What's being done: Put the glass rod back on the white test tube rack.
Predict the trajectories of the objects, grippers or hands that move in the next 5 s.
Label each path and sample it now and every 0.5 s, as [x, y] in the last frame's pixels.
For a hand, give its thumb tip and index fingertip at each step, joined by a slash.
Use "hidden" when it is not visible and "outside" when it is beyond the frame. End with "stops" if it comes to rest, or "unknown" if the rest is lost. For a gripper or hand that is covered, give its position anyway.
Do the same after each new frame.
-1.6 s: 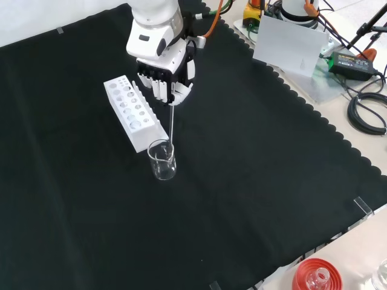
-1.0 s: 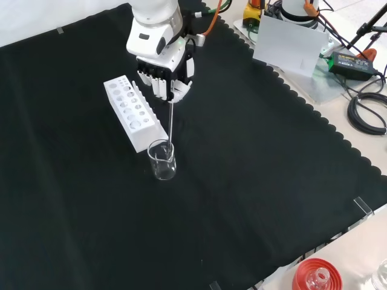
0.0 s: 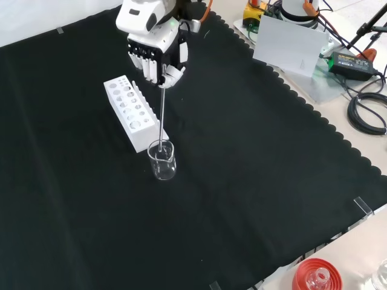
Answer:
glass rod: [162, 108] [156, 94] [150, 81] [143, 66] [135, 52] [131, 43] [129, 39] [131, 43] [135, 48] [138, 52] [141, 57]
white five-fingered robot hand: [166, 83]/[161, 85] [160, 68]/[155, 71] [154, 54]/[148, 56] [147, 38]/[141, 40] [140, 24]/[134, 26] [136, 16]/[130, 17] [133, 12]/[128, 13] [135, 16]/[129, 18] [138, 22]/[133, 23] [141, 26]/[136, 28] [145, 31]/[139, 33]

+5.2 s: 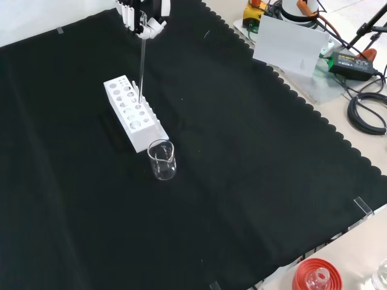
glass rod: [142, 59] [146, 62] [146, 65] [145, 66] [143, 66] [142, 65] [143, 66] [143, 67] [143, 69] stops
white five-fingered robot hand: [146, 33]/[141, 36] [150, 37]/[145, 39] [149, 40]/[144, 43] [148, 41]/[142, 43] [146, 41]/[140, 43] [144, 41]/[139, 43] [146, 43]/[140, 45] [145, 44]/[140, 47] [145, 46]/[140, 49] stops

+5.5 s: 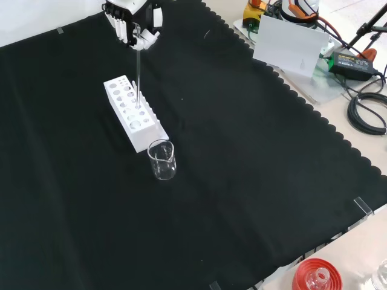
glass rod: [138, 68] [139, 68] [141, 71] [140, 78] [139, 84] [136, 91] [134, 93] [135, 97] [135, 99] stops
white five-fingered robot hand: [141, 44]/[135, 47] [141, 44]/[136, 47] [144, 47]/[138, 50] [142, 54]/[137, 57] [140, 61]/[135, 64] [135, 70]/[130, 73] [132, 72]/[127, 75] [131, 75]/[127, 79] [132, 78]/[127, 82] [134, 76]/[124, 83] [136, 71]/[120, 80]

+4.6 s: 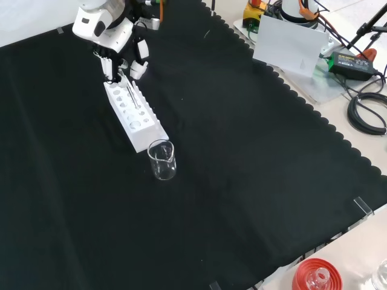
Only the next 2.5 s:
white five-fingered robot hand: [135, 76]/[123, 83] [136, 69]/[119, 79] [135, 60]/[114, 71] [132, 49]/[110, 60] [127, 43]/[115, 49] [126, 40]/[121, 44]

